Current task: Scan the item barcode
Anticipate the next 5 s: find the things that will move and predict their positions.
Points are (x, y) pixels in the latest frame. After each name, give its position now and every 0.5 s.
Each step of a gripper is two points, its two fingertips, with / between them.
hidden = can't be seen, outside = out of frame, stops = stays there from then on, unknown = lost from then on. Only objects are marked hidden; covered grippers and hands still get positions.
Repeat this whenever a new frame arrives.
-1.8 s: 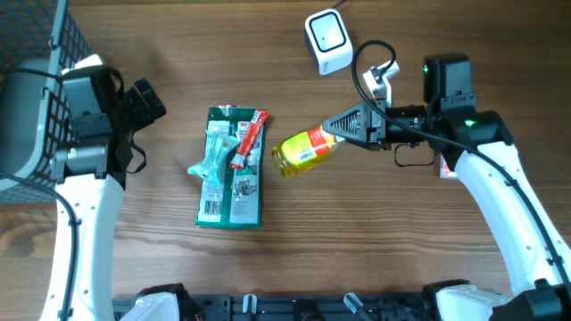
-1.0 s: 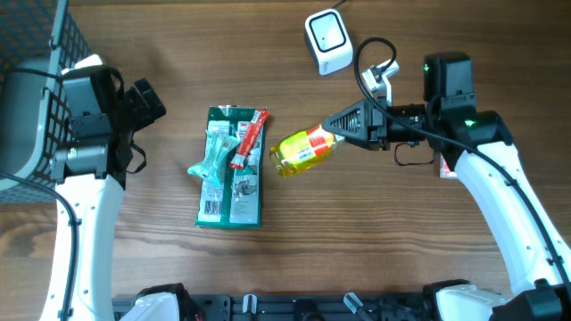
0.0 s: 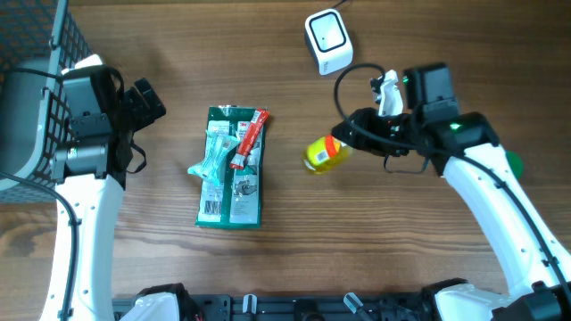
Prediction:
yellow oil bottle: (333, 150) hidden hidden (345, 11) (341, 18) (338, 23) (349, 25) (451, 71) (478, 103) (484, 120) (495, 120)
robot's right gripper: (336, 132)/(348, 136) (369, 75)/(387, 76) (350, 28)/(368, 22) (319, 8)/(332, 0) (318, 15)/(330, 8) (317, 23)/(330, 18) (323, 27)/(337, 21) (454, 43)/(476, 47) (487, 98)/(503, 107) (481, 93)/(496, 101) (488, 99)/(504, 105)

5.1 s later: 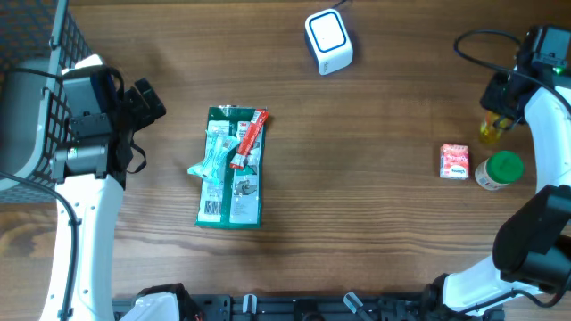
yellow oil bottle: (497, 120) (512, 126) stops
red stick sachet: (249, 139) (249, 139) (249, 139) (249, 139) (249, 139) (249, 139) (249, 139) (263, 133) (266, 149) (256, 185) (250, 180)
green 3M package: (231, 168) (231, 168) (231, 168) (231, 168) (231, 168) (231, 168) (231, 168) (238, 168) (243, 168) stops
small teal packet: (214, 158) (214, 158) (214, 158) (214, 158) (214, 158) (214, 158) (214, 158) (222, 157) (227, 157) stops
robot's right gripper: (496, 101)/(512, 108) (512, 108)/(528, 116) (499, 105)/(539, 123) (475, 42)/(512, 48) (259, 120)/(285, 112) (238, 141)/(251, 142) (234, 157)/(245, 160) (247, 163)/(247, 163) (283, 191)/(283, 191) (278, 200)/(278, 200) (276, 201)/(277, 198)

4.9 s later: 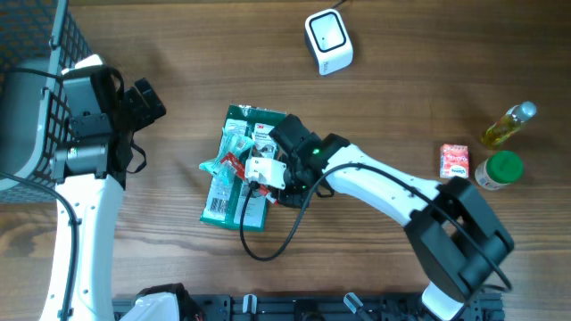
red stick sachet: (250, 178) (252, 189) (259, 195) (263, 198) (263, 198) (263, 198) (263, 198) (263, 198) (263, 201) stops
robot's right gripper: (274, 196)/(274, 195) (277, 206)/(278, 196) (274, 208)/(276, 188) (287, 202)/(293, 177) (290, 195)/(297, 172) (288, 195)/(294, 173) (280, 213)/(284, 195) (282, 214)/(286, 199) (275, 221)/(277, 213) (264, 213)/(271, 206) (266, 221)/(275, 216)

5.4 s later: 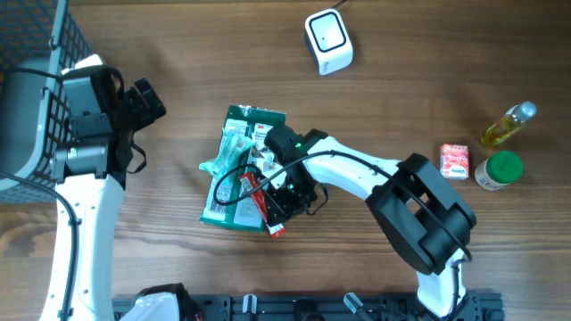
red stick sachet: (262, 205) (266, 205) (258, 155) (256, 169) (255, 187) (257, 204) (257, 204) (257, 204) (257, 204) (257, 203) (258, 194)
robot's right gripper: (271, 225)/(280, 220) (279, 223)/(279, 223) (275, 176)/(275, 176) (279, 179)/(279, 179) (275, 199)/(277, 190) (268, 185)/(275, 161) (269, 177)/(276, 163) (280, 193)/(289, 183) (266, 189)/(277, 171) (275, 197)/(274, 176) (277, 193)/(277, 191)

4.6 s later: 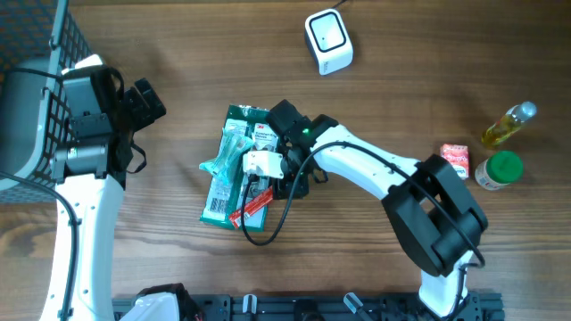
red stick sachet: (257, 202) (258, 192) (298, 138) (306, 118) (305, 160) (302, 178) (304, 156) (311, 99) (318, 43) hidden (346, 24)
robot's right gripper: (275, 198)/(274, 178) (278, 190)/(278, 189) (316, 148)/(316, 147) (323, 137)/(324, 137) (322, 184)/(322, 183) (319, 188)/(319, 188) (318, 181)/(318, 180) (317, 161)/(318, 160) (338, 51)/(339, 51) (354, 19)/(354, 18) (359, 30)/(359, 30)

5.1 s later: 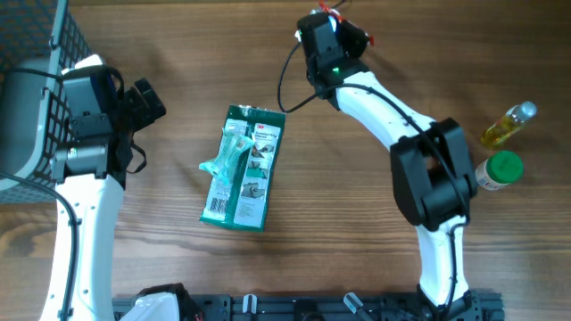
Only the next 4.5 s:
red stick sachet: (346, 24) (350, 37) (351, 37) hidden (429, 133) (444, 139) (455, 148) stops
robot's right gripper: (359, 34)/(359, 34) (359, 49)/(359, 49) (364, 40)/(364, 40) (416, 87)/(416, 87) (427, 149)/(427, 149) (442, 148)/(442, 148) (438, 155)/(457, 157) (358, 140)/(375, 145) (258, 149)/(278, 148) (216, 179)/(245, 171)

